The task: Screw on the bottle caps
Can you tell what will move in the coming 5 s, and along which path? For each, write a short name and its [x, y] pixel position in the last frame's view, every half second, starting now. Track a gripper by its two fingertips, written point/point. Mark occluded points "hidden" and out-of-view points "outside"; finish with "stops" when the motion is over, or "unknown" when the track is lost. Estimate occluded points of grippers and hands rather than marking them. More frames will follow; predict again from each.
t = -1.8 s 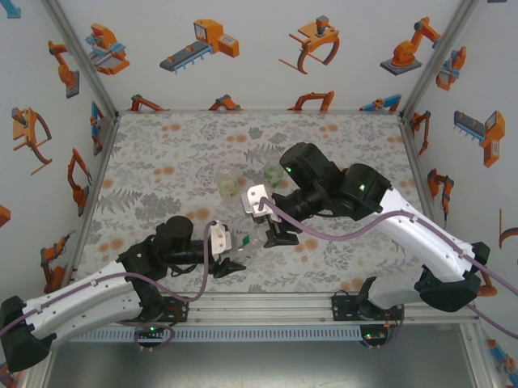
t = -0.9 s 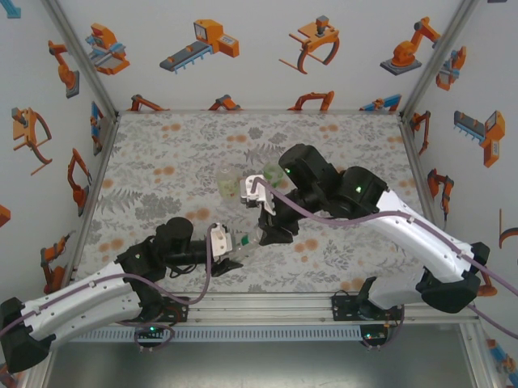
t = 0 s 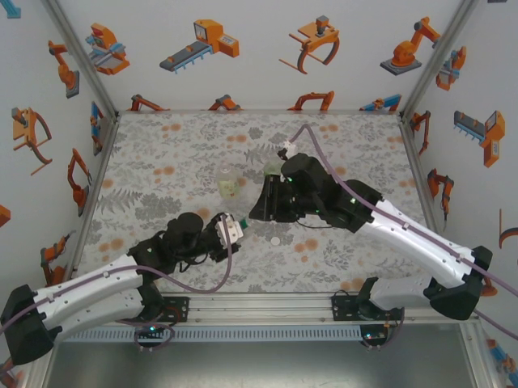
clear bottle with white and teal label: [242, 228] [245, 229] [247, 238] [248, 243] stops
white bottle cap: hidden [260, 217] [263, 227] [265, 232] [265, 233] [265, 232] [265, 231] [265, 230] [265, 230] [266, 228] [267, 233]
robot's left gripper: [242, 225]/[248, 241] [245, 223]/[251, 240] [249, 237]/[251, 255] [250, 242]/[251, 260] [250, 243]/[251, 261] [250, 244]/[251, 263] [252, 246]/[253, 264] [251, 251]/[251, 268] [248, 246]/[249, 264] [251, 239]/[253, 257] [255, 242]/[255, 261]
robot's right gripper: [253, 198]/[265, 200] [251, 192]/[272, 189] [258, 230]/[261, 204] [256, 242]/[253, 219] [254, 240]/[252, 222] [254, 240]/[252, 224] [258, 240]/[257, 225] [256, 239]/[259, 226] [252, 220]/[263, 217] [251, 208]/[268, 210] [260, 211]/[272, 200]

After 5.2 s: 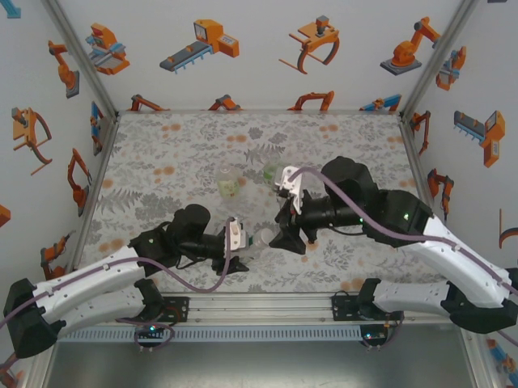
clear bottle with white and teal label: [252, 245] [256, 247] [256, 247] [256, 247] [254, 247] [250, 247] [245, 247] [245, 240] [244, 233] [251, 226] [287, 214]
robot's left gripper: [255, 247]/[255, 265] [257, 254]/[255, 271] [257, 255]/[254, 273] [257, 255]/[254, 273] [257, 256]/[254, 273] [252, 252]/[251, 270] [246, 249]/[247, 266] [251, 238]/[253, 256] [254, 230]/[258, 247] [252, 225]/[258, 242] [241, 210]/[253, 241]
robot's right gripper: [263, 233]/[267, 212] [258, 249]/[254, 229] [259, 249]/[254, 229] [259, 250]/[253, 229] [258, 247]/[254, 232] [251, 236]/[253, 223] [246, 221]/[257, 218] [242, 209]/[258, 210] [245, 202]/[263, 202] [244, 205]/[258, 204] [270, 193]/[284, 193]

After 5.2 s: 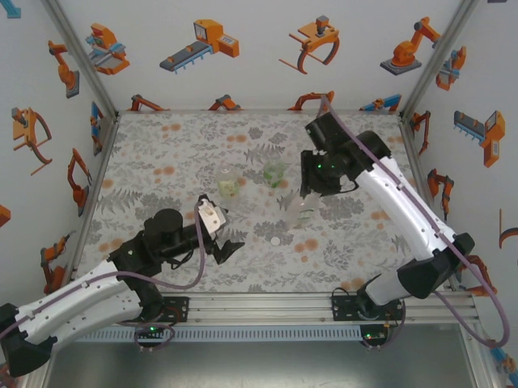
clear bottle with white and teal label: [302, 209] [327, 168] [330, 159] [333, 150] [334, 146] [335, 146] [335, 146] [335, 146] hidden hidden [335, 146]
clear bottle with bright green label: [274, 172] [274, 172] [274, 172] [274, 172] [274, 172] [274, 172] [274, 172] [274, 174] [278, 180] [270, 197] [251, 218]
robot's left gripper: [231, 206]/[247, 236] [208, 194]/[229, 220] [196, 198]/[218, 224] [197, 198]/[219, 224] [197, 199]/[219, 224] [197, 199]/[219, 224] [196, 199]/[219, 224] [197, 199]/[219, 225] [203, 201]/[224, 228] [236, 198]/[249, 229] [259, 207]/[261, 236]
robot's right gripper: [303, 178]/[317, 178] [326, 142]/[339, 144] [332, 122]/[344, 125] [331, 124]/[347, 127] [335, 112]/[353, 115] [304, 123]/[322, 121] [261, 156]/[283, 145] [260, 164]/[271, 158] [269, 168]/[281, 161] [258, 196]/[268, 184] [242, 222]/[247, 206]

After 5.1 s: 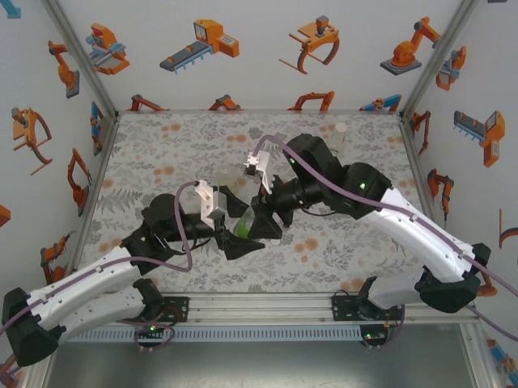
clear bottle with bright green label: [248, 222] [234, 222] [220, 222] [207, 224] [197, 229] [198, 230] [198, 231] [198, 231] [198, 231] [199, 232] [208, 236]
robot's left gripper: [260, 210]/[261, 236] [256, 214]/[258, 232] [234, 206]/[242, 222] [207, 216]/[216, 230] [200, 222]/[210, 235] [199, 222]/[209, 236] [200, 224]/[210, 237] [199, 223]/[209, 237] [199, 224]/[209, 237] [200, 225]/[210, 238] [218, 230]/[226, 244]
robot's right gripper: [240, 221]/[246, 205] [238, 219]/[247, 195] [281, 167]/[299, 160] [273, 209]/[291, 205] [268, 220]/[281, 218] [267, 227]/[279, 225] [266, 230]/[278, 229] [267, 230]/[278, 229] [267, 229]/[278, 228] [268, 230]/[277, 229] [266, 224]/[274, 220]

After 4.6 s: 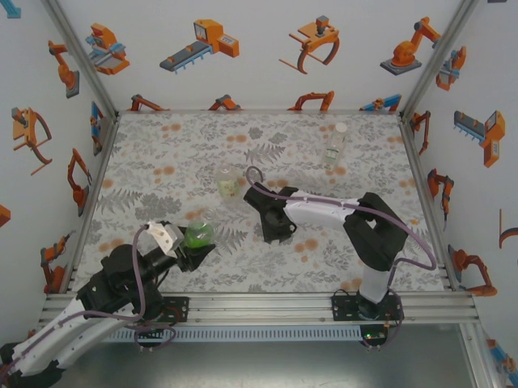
clear bottle with bright green label: [199, 232] [210, 237] [221, 242] [230, 247] [231, 248] [232, 250] [233, 251] [233, 251] [232, 251] stops
white bottle cap: [275, 241] [273, 241] [271, 242] [268, 242] [263, 242] [259, 241] [255, 241] [255, 243] stops
robot's left gripper: [201, 225]/[211, 238] [223, 232]/[231, 247] [233, 234]/[236, 251] [231, 241]/[233, 259] [232, 243]/[233, 261] [232, 244]/[233, 262] [232, 246]/[232, 264] stops
robot's right gripper: [268, 229]/[277, 228] [265, 226]/[272, 221] [270, 242]/[272, 232] [261, 241]/[262, 229] [256, 241]/[256, 229] [253, 239]/[252, 228] [252, 239]/[251, 228] [251, 242]/[250, 231] [250, 242]/[248, 231] [248, 243]/[247, 231] [246, 249]/[244, 237]

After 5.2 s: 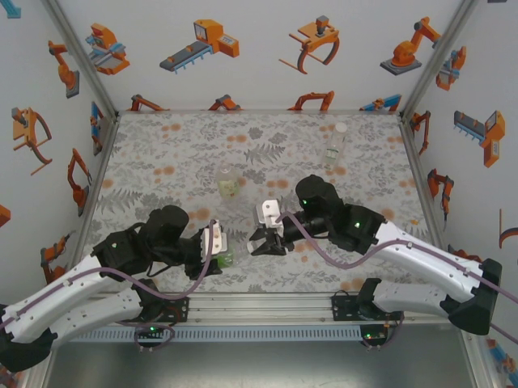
clear bottle with bright green label: [228, 254] [227, 254] [237, 242] [241, 232] [239, 226] [237, 221] stops
white bottle cap: [252, 247] [249, 246] [253, 234] [256, 227] hidden hidden hidden hidden hidden hidden [295, 237]
robot's left gripper: [228, 248]/[230, 266] [228, 248]/[229, 266] [241, 233]/[243, 251] [253, 220]/[257, 237] [247, 207]/[254, 224] [236, 208]/[243, 226] [240, 210]/[247, 228] stops
robot's right gripper: [246, 250]/[244, 237] [242, 245]/[242, 234] [237, 225]/[240, 218] [257, 200]/[263, 191] [284, 178]/[293, 172] [289, 221]/[298, 219] [286, 226]/[298, 223] [285, 221]/[297, 219] [288, 226]/[299, 225] stops

